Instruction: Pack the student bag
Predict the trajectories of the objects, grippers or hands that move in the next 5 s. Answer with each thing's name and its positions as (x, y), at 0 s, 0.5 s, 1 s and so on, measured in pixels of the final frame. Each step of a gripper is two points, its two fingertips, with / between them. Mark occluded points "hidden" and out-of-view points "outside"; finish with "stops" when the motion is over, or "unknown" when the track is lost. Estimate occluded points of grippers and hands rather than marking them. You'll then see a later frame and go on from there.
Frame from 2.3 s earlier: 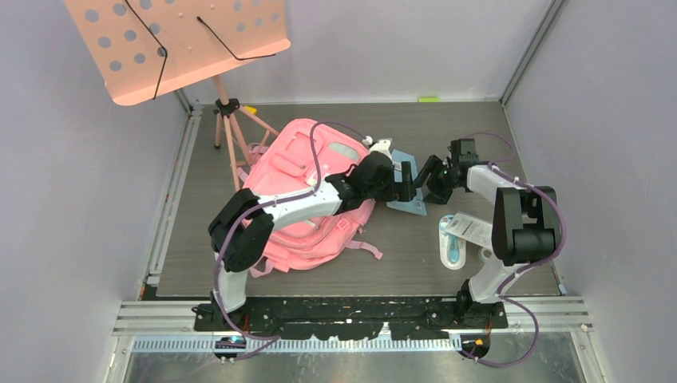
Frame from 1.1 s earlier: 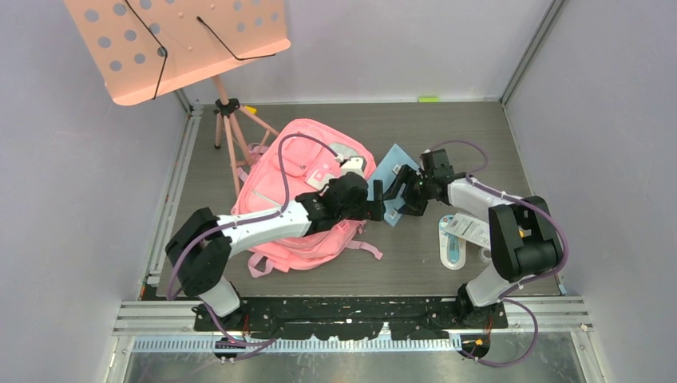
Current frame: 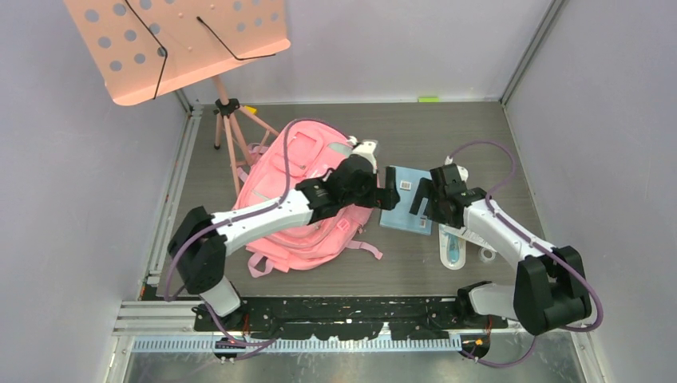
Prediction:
light blue book: (409, 200) (410, 200) (410, 200) (414, 200) (418, 202) (401, 194) (390, 187) (384, 183) (382, 183) (381, 182) (379, 188)
robot's left gripper: (369, 194)/(399, 199) (380, 218)/(409, 223) (379, 219)/(407, 223) (382, 218)/(410, 222) (385, 211)/(414, 216) (373, 204)/(403, 209) (357, 205)/(389, 211) (351, 200)/(383, 205) (358, 167)/(382, 179) (363, 177)/(370, 181) (368, 183)/(370, 185)
robot's right gripper: (415, 212)/(443, 221) (411, 217)/(436, 226) (408, 218)/(429, 229) (411, 223)/(427, 233) (408, 227)/(423, 238) (387, 218)/(400, 228) (367, 212)/(379, 221) (365, 208)/(377, 217) (364, 208)/(376, 216) (365, 208)/(376, 217) (385, 194)/(409, 202)

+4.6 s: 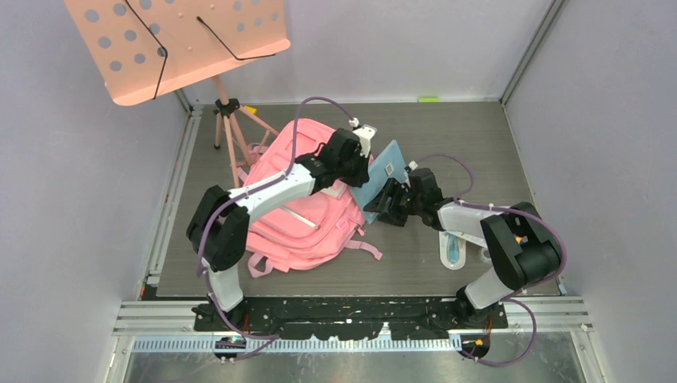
light blue book: (381, 182) (372, 183) (358, 188) (357, 214) (358, 218) (371, 218) (418, 202) (422, 205) (426, 207) (427, 210) (410, 212)
pink backpack: (303, 196) (302, 196) (303, 196) (304, 196) (305, 196) (305, 196) (308, 194) (307, 190) (306, 187) (306, 183) (305, 176)
robot's left gripper: (366, 179)/(367, 180) (362, 178)/(365, 179) (326, 184)/(328, 186) (329, 204)/(330, 205) (327, 205)/(328, 207) (314, 194)/(327, 209) (291, 223)/(317, 244) (292, 221)/(314, 245) (297, 215)/(309, 230) (296, 202)/(308, 220) (305, 205)/(306, 206)
robot's right gripper: (365, 209)/(378, 218) (396, 180)/(422, 185) (393, 195)/(417, 192) (383, 203)/(401, 199) (377, 199)/(381, 198) (383, 198)/(385, 198) (430, 192)/(434, 193) (434, 194)/(439, 195) (435, 196)/(439, 197) (437, 199)/(441, 200) (422, 200)/(426, 201)

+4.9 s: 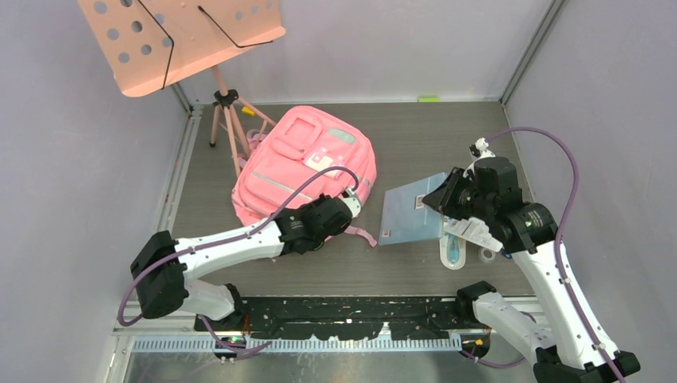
light blue book: (414, 212) (377, 218) (368, 206) (371, 196) (374, 192) (379, 189) (381, 186) (384, 182) (375, 183) (368, 186) (373, 190)
pink backpack: (305, 176) (312, 177) (320, 179) (328, 180) (331, 180) (332, 180) (342, 184) (353, 189) (356, 191) (355, 193) (361, 197)
robot's left gripper: (304, 206)/(305, 207) (326, 192)/(327, 193) (343, 190)/(344, 191) (357, 193)/(360, 196) (324, 195)/(342, 221) (321, 200)/(324, 203) (337, 191)/(338, 193) (367, 197)/(369, 199) (371, 196)/(373, 198) stops
robot's right gripper: (425, 200)/(429, 201) (395, 205)/(397, 207) (388, 196)/(390, 199) (389, 189)/(390, 192) (392, 185)/(392, 188) (396, 184)/(396, 188) (401, 180)/(402, 183) (406, 176)/(406, 179) (385, 175)/(387, 179) (369, 179)/(379, 190) (381, 185)/(403, 197)

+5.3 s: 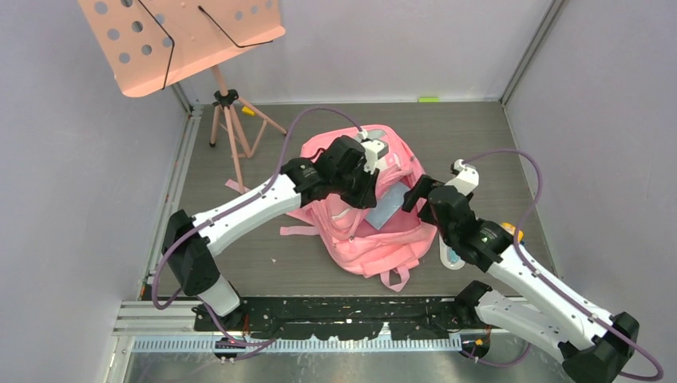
robot's left gripper: (372, 201)/(374, 202) (360, 208)/(384, 219) (310, 214)/(339, 219) (309, 242)/(331, 237) (318, 239)/(333, 235) (313, 240)/(327, 237) (315, 243)/(324, 241) stops
robot's right gripper: (406, 195)/(434, 204) (412, 207)/(442, 212) (407, 226)/(432, 226) (381, 243)/(400, 246) (330, 256)/(353, 249) (329, 265)/(348, 257) (342, 256)/(350, 253) (353, 261)/(357, 259) (347, 260)/(358, 259) (336, 262)/(348, 262) (346, 265)/(348, 265)

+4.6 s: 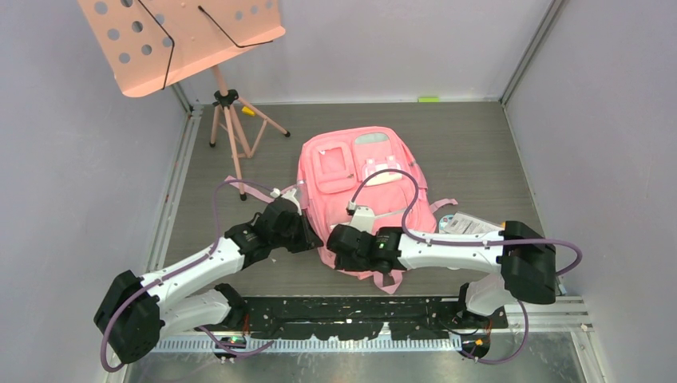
pink backpack: (364, 202) (364, 202) (366, 200) (369, 197) (370, 196) (369, 195) (363, 193) (356, 190) (350, 186) (348, 184) (346, 183)
robot's left gripper: (321, 243)/(322, 243) (315, 241)/(316, 241) (305, 235)/(306, 235) (323, 238)/(334, 236) (334, 245)/(342, 242) (342, 243)/(343, 242) (322, 232)/(323, 231) (303, 221)/(304, 221) (290, 209)/(291, 209) (276, 221)/(293, 215) (291, 250)/(305, 240)
robot's right gripper: (337, 262)/(348, 263) (350, 266)/(350, 266) (362, 263)/(362, 263) (368, 259)/(368, 259) (368, 259)/(368, 259) (373, 253)/(373, 253) (366, 244)/(366, 244) (372, 239)/(372, 239) (382, 237)/(382, 237) (374, 237)/(374, 237) (369, 237)/(369, 237)

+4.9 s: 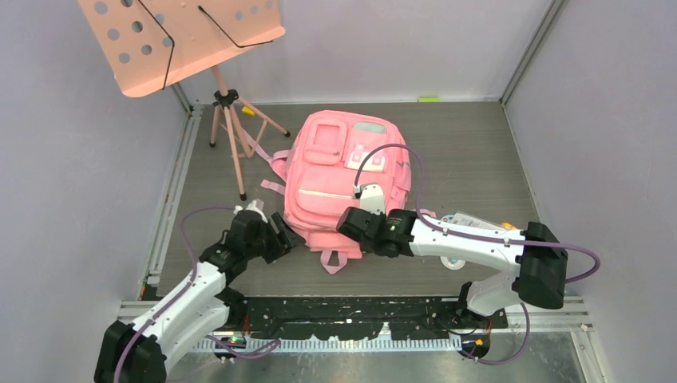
robot's left gripper: (289, 250)/(304, 240) (297, 247)/(307, 237) (290, 239)/(298, 230) (295, 239)/(301, 232) (295, 232)/(296, 231) (288, 230)/(289, 230) (286, 231)/(287, 230) (284, 232)/(285, 231) (267, 242)/(290, 231) (275, 208)/(301, 202) (274, 196)/(299, 190)
robot's right gripper: (369, 237)/(369, 237) (367, 237)/(367, 237) (366, 236)/(366, 236) (366, 236)/(366, 236) (378, 232)/(378, 232) (391, 211)/(391, 211) (397, 196)/(397, 196) (397, 192)/(397, 192) (387, 192)/(410, 190) (362, 197)/(381, 192) (353, 199)/(370, 194)

